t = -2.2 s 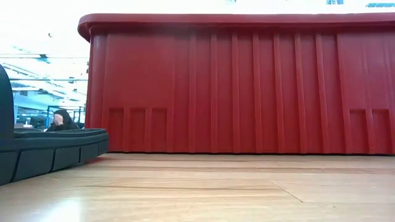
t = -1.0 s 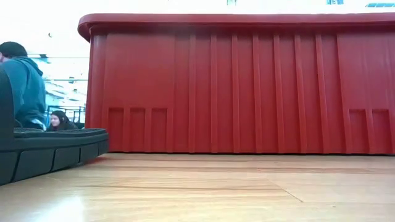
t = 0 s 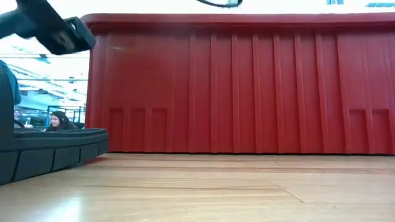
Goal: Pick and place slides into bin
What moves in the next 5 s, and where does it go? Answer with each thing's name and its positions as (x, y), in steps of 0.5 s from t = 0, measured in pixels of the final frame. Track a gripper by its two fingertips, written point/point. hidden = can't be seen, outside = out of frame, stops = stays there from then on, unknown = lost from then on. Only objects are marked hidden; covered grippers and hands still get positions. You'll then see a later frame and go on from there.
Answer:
black slide sandal: (42, 147) (44, 121) (46, 96) (63, 12) hidden hidden (227, 9) (228, 10) (235, 9) stops
robot's left gripper: outside outside outside outside outside outside outside (230, 8)/(230, 8) outside outside outside

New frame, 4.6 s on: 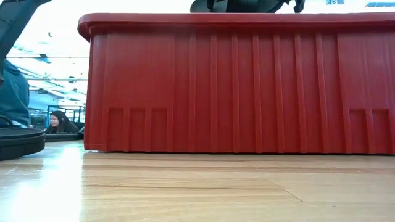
black slide sandal: (236, 7) (236, 6) (230, 7) (230, 9) (228, 8) (225, 7) (221, 6) (216, 6) (221, 6) (234, 6) (238, 7)
robot's right gripper: outside outside outside outside outside outside outside/(248, 2) outside outside outside outside

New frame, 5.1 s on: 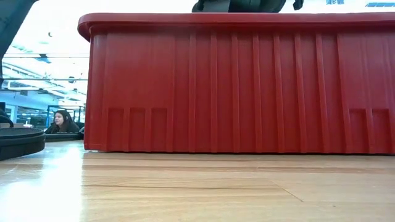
black slide sandal: (239, 7) (232, 7) (226, 7) (226, 7) (250, 7) (271, 7) (284, 8) (285, 8) (286, 9) (284, 9) (281, 10)
robot's left gripper: outside outside outside outside outside outside (253, 13)/(253, 13) (248, 20)/(248, 20) (249, 6)/(249, 6) outside outside
robot's right gripper: outside outside outside outside outside outside/(288, 3) outside/(284, 0) (285, 5)/(280, 4) (271, 21)/(267, 17) (262, 33)/(260, 29) (274, 14)/(274, 14)

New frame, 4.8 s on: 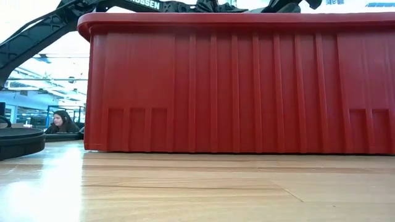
robot's right gripper: (264, 27)/(263, 27) (293, 17)/(293, 17) (288, 30)/(288, 30) (275, 75)/(275, 75) (282, 69)/(282, 69) (290, 89)/(290, 88) (295, 93)/(296, 90) (294, 70)/(296, 70) (260, 44)/(260, 44) outside outside

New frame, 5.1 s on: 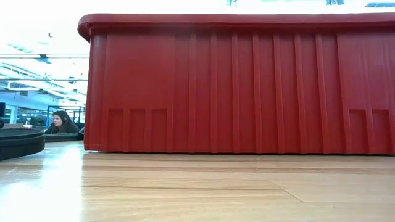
black slide sandal: (20, 143) (20, 143) (20, 143) (20, 143) (20, 143) (20, 143) (20, 143) (20, 143) (20, 143) (20, 143) (18, 90)

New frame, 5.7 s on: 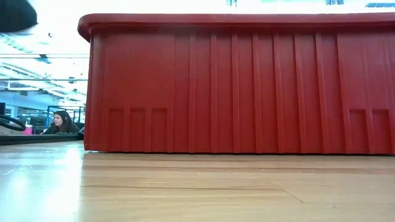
robot's left gripper: outside outside outside outside (208, 58)/(208, 58) (225, 62)/(225, 62) (228, 80)/(228, 79) (224, 87)/(224, 86) (221, 88)/(221, 87) (230, 79)/(230, 78) (233, 77)/(232, 76)

